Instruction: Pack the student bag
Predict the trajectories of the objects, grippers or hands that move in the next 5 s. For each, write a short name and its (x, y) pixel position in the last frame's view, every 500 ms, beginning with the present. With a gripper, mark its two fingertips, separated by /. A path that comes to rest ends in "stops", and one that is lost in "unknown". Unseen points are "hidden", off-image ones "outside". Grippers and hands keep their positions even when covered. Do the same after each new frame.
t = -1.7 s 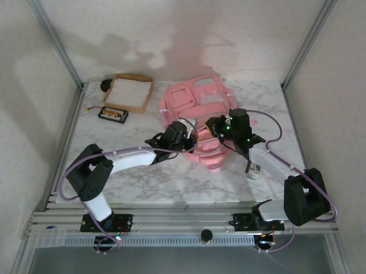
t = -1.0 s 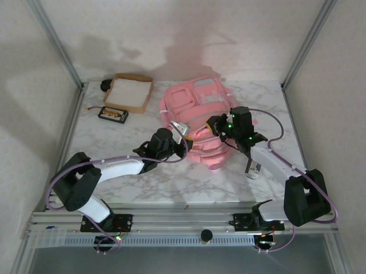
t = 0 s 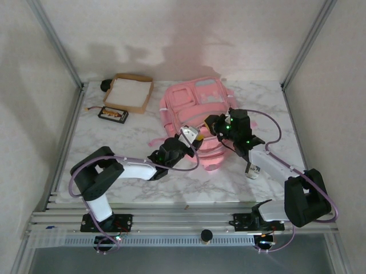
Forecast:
flag-patterned pencil case: (254, 162) (254, 162) (254, 162) (254, 162) (254, 162) (254, 162) (254, 162) (254, 162) (254, 161) (252, 158) (250, 154)
robot's left gripper: (195, 130)/(201, 135) (200, 130)/(200, 130) (197, 132)/(197, 132) (176, 132)/(176, 132) (173, 124)/(173, 124) (159, 126)/(167, 125) (161, 138)/(174, 137) (180, 147)/(194, 149) (184, 140)/(199, 143) (183, 129)/(199, 139) (188, 127)/(200, 142)
robot's right gripper: (204, 120)/(204, 121) (204, 120)/(204, 121) (204, 121)/(204, 122) (206, 122)/(206, 123) (205, 122)/(206, 122) (209, 120)/(215, 125) (245, 129)/(262, 143) (246, 159)/(261, 174) (242, 164)/(255, 175) (245, 161)/(254, 169) (242, 158)/(252, 165)

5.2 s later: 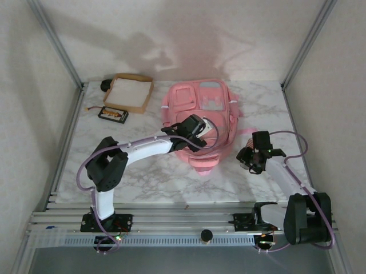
pink backpack: (201, 122) (201, 122) (202, 122) (204, 122) (206, 122) (206, 122) (207, 123) (209, 123) (210, 124) stops
flag-patterned pencil case: (249, 154) (248, 148) (245, 143) (234, 137) (220, 133) (217, 131) (213, 129) (215, 126) (217, 123) hidden hidden
robot's left gripper: (190, 125)/(201, 140) (193, 116)/(201, 126) (198, 126)/(198, 126) (209, 123)/(210, 123) (210, 119)/(211, 119) (210, 116)/(211, 117) (213, 118)/(214, 118) (215, 118)/(215, 118) (217, 118)/(218, 118) (212, 129)/(221, 130) (178, 121)/(187, 118)
robot's right gripper: (241, 158)/(251, 164) (240, 153)/(250, 159) (237, 147)/(247, 153) (227, 144)/(237, 149) (212, 138)/(222, 141) (209, 134)/(222, 140) (207, 134)/(213, 139) (209, 125)/(212, 130) (217, 127)/(223, 135) (227, 132)/(235, 139) (228, 135)/(239, 142)

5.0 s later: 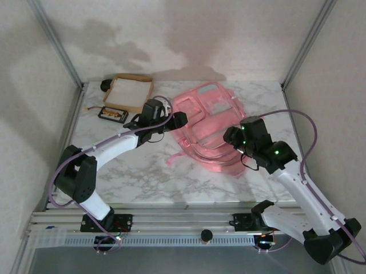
robot's left gripper: (178, 121)/(187, 118) (167, 122)/(175, 118) (165, 126)/(173, 122) (164, 127)/(172, 122) (168, 127)/(175, 121) (191, 121)/(197, 117) (195, 131)/(200, 127) (199, 131)/(199, 131) (198, 131)/(198, 131) (197, 130)/(197, 130) (196, 128)/(196, 128)
robot's right gripper: (228, 135)/(239, 142) (189, 154)/(199, 158) (188, 142)/(194, 148) (197, 143)/(199, 145) (196, 141)/(196, 141) (200, 143)/(200, 143) (199, 144)/(199, 144) (203, 146)/(204, 147) (204, 147)/(208, 149) (203, 149)/(205, 149) (202, 147)/(202, 147)

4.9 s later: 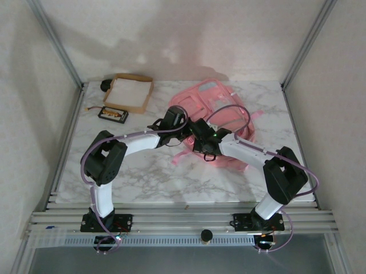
pink backpack: (213, 123) (212, 123) (210, 122) (210, 122) (210, 122) (206, 120) (199, 119) stops
robot's left gripper: (196, 128)/(196, 128) (194, 128)/(194, 128) (183, 132)/(188, 127) (194, 133)/(198, 128) (196, 131)/(196, 131) (186, 125)/(186, 125) (174, 125)/(177, 119) (178, 131)/(180, 124) (178, 130)/(181, 124) (180, 130)/(183, 124) (181, 127)/(181, 126)
robot's right gripper: (203, 147)/(203, 147) (205, 146)/(205, 146) (203, 145)/(203, 145) (202, 146)/(202, 146) (204, 147)/(204, 147) (212, 145)/(212, 145) (211, 144)/(211, 144) (190, 146)/(197, 144) (192, 141)/(196, 140) (193, 138)/(193, 138) (196, 139)/(196, 139)

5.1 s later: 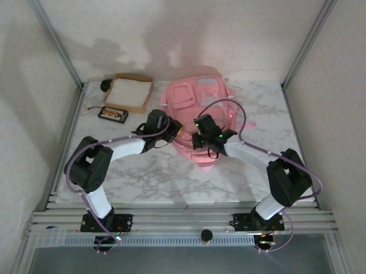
pink backpack: (200, 118) (195, 119) (191, 119) (191, 118) (191, 118) (191, 118) stops
robot's left gripper: (181, 126)/(181, 126) (168, 124)/(168, 124) (156, 118)/(160, 114) (179, 132)/(182, 124) (186, 135)/(188, 128) (193, 138)/(194, 133) (192, 132)/(192, 132) (186, 130)/(186, 130) (135, 123)/(148, 109) (92, 146)/(111, 136) (99, 135)/(118, 128)
robot's right gripper: (198, 139)/(198, 139) (213, 136)/(213, 136) (205, 134)/(205, 134) (202, 138)/(202, 138) (204, 138)/(204, 138) (204, 138)/(204, 138) (208, 136)/(208, 136) (207, 130)/(210, 130) (253, 112)/(272, 121) (249, 131)/(267, 136) (245, 130)/(264, 132)

